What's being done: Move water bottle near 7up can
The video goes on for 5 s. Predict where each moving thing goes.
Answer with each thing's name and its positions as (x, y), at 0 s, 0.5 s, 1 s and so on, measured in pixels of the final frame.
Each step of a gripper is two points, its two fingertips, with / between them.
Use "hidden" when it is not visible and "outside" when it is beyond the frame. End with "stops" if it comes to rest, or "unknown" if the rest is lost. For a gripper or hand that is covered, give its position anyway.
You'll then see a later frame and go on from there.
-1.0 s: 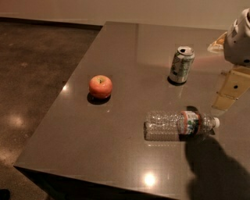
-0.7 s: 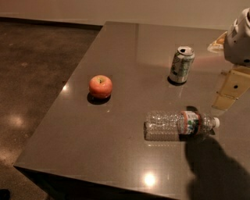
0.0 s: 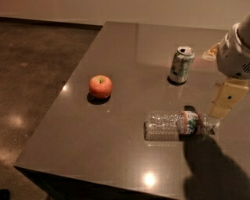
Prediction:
clear plastic water bottle: (180, 123) (180, 123) (180, 123) (180, 123) (180, 123) (182, 117) (189, 104) (197, 92) (206, 87) (203, 87) (201, 88)
robot gripper: (204, 57)/(211, 123) (197, 68)/(209, 131) (192, 82)/(207, 141) (187, 91)/(203, 145) (184, 100)/(198, 144) (187, 105)/(195, 128) (194, 94)/(200, 114) (202, 82)/(207, 102) (210, 78)/(215, 96) (208, 78)/(213, 97) (206, 79)/(210, 98)

